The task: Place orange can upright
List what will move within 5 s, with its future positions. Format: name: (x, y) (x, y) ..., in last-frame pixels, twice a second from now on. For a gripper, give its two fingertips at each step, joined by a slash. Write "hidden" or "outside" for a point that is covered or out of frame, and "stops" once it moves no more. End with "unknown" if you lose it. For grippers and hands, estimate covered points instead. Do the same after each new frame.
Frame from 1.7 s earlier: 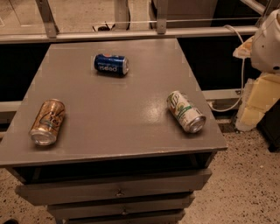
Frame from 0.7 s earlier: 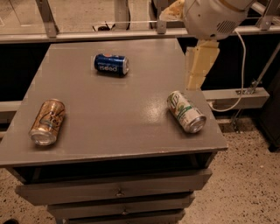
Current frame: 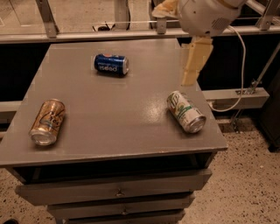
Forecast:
orange can: (47, 122) (47, 122) (47, 122) (47, 122) (47, 122) (47, 122) (47, 122) (47, 122) (50, 122) (51, 118) (46, 105)
robot gripper: (153, 14)/(186, 85) (82, 10)/(131, 80) (46, 27)/(106, 86) (29, 54)/(96, 96) (11, 81)/(87, 107) (13, 91)/(87, 108) (15, 101)/(88, 109) (18, 110)/(90, 110) (32, 113)/(85, 110) (42, 109)/(78, 107) (38, 95)/(73, 96)

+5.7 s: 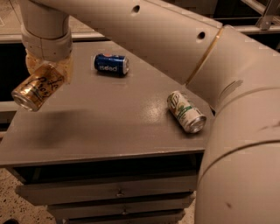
orange can: (38, 87) (42, 89) (52, 82) (55, 69) (54, 66) (56, 68) (68, 71) (71, 70) (69, 69) (73, 70) (75, 69)
robot gripper: (34, 76)/(67, 81) (33, 76)/(68, 78) (37, 68)/(73, 63) (37, 55)/(72, 50) (36, 51)/(68, 44) (37, 55)/(65, 43) (45, 60)/(67, 45) (48, 63)/(64, 43) (46, 65)/(57, 42) (51, 66)/(62, 44) (55, 64)/(67, 43)

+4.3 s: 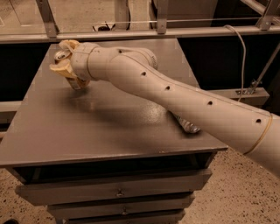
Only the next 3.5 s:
orange can: (72, 70) (74, 69) (77, 70) (81, 72) (84, 74) stops
robot gripper: (50, 67)/(60, 44) (54, 65)/(66, 43) (58, 64)/(71, 44) (59, 69)/(79, 44) (57, 83)/(94, 38) (57, 67)/(103, 20) (56, 60)/(107, 14) (60, 54)/(113, 14)

